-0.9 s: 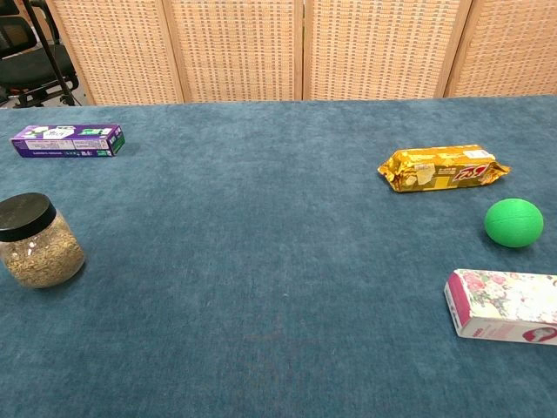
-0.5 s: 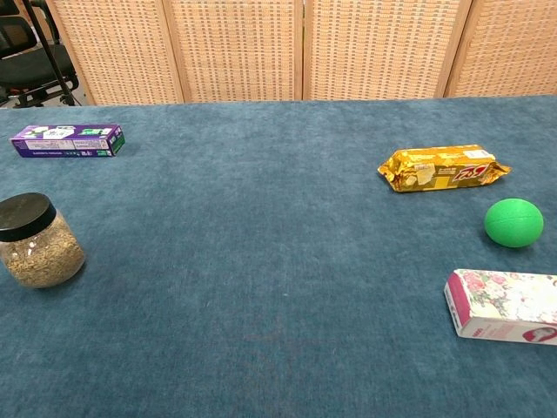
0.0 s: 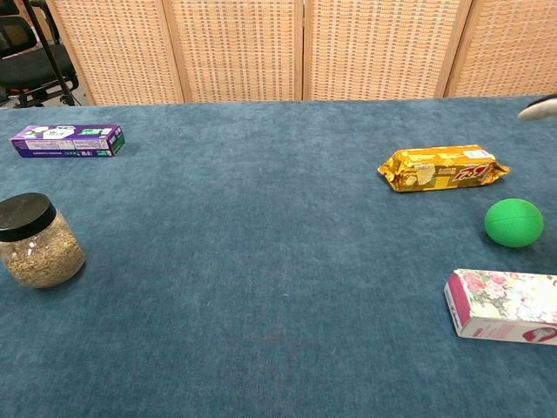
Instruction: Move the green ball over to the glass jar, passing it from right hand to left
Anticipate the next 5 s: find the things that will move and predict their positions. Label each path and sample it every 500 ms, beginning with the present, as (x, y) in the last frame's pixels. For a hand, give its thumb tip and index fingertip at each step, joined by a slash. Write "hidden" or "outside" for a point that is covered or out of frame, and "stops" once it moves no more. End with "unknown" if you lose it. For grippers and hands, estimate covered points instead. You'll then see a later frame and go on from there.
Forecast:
green ball: (513, 223) (514, 223) (501, 221) (432, 200) (298, 250) (279, 291) stops
left robot hand: outside outside outside outside outside outside outside (0, 183)/(25, 59) (109, 270)/(196, 154) (241, 322)/(335, 219) (268, 328)/(320, 275)
right robot hand: (555, 209)/(520, 116) (551, 249)/(499, 173) (511, 250)/(485, 200) (445, 234)/(416, 174) (316, 285)/(283, 224) (298, 323)/(262, 265) (367, 266)/(292, 165) outside outside outside outside

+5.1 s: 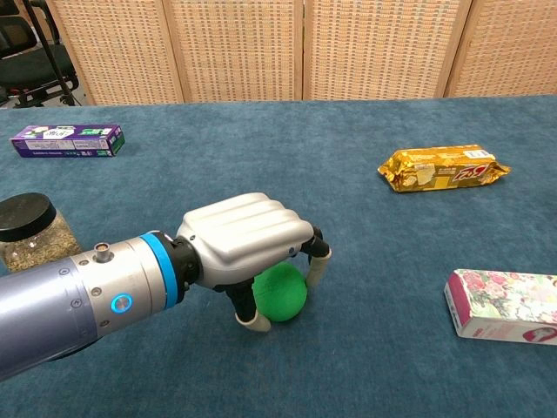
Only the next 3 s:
green ball: (278, 291) (253, 254) (107, 219) (0, 298) (0, 310) (0, 326) (0, 331)
left robot hand: (268, 327)/(311, 286) (245, 291)/(285, 246) (99, 263)/(135, 211) (0, 331)/(0, 296) (0, 344)/(0, 309) (0, 359)/(10, 327) (0, 364)/(11, 325)

